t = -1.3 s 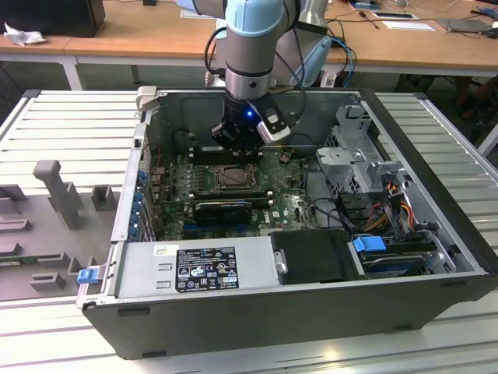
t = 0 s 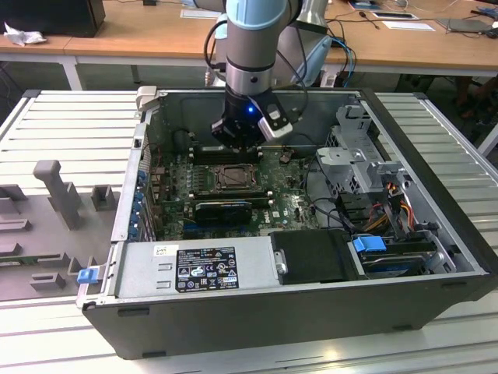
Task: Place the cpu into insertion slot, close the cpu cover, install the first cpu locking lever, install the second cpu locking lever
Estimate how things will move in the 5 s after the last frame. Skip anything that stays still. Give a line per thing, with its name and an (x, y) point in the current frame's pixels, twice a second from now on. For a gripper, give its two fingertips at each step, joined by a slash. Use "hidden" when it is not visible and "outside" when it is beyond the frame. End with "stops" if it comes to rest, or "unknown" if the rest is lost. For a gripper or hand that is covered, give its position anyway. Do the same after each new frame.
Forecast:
gripper: (241, 161)/(241, 161) (242, 162)/(241, 162) (242, 163)/(241, 163) (242, 158)/(242, 158) (243, 163)/(243, 163) (244, 164)/(244, 164) (245, 169)/(244, 169) (245, 177)/(245, 177) (245, 179)/(245, 179) (236, 182)/(236, 182) (226, 184)/(225, 184)

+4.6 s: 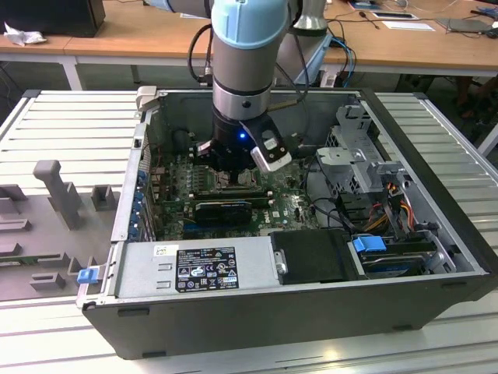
gripper: (233, 182)/(233, 182) (225, 185)/(225, 185) (224, 189)/(223, 189) (222, 190)/(222, 190) (219, 189)/(219, 189) (216, 188)/(216, 188) (216, 189)/(216, 189) (216, 190)/(215, 190) (215, 190)/(215, 190) (214, 190)/(213, 190) (213, 185)/(213, 185)

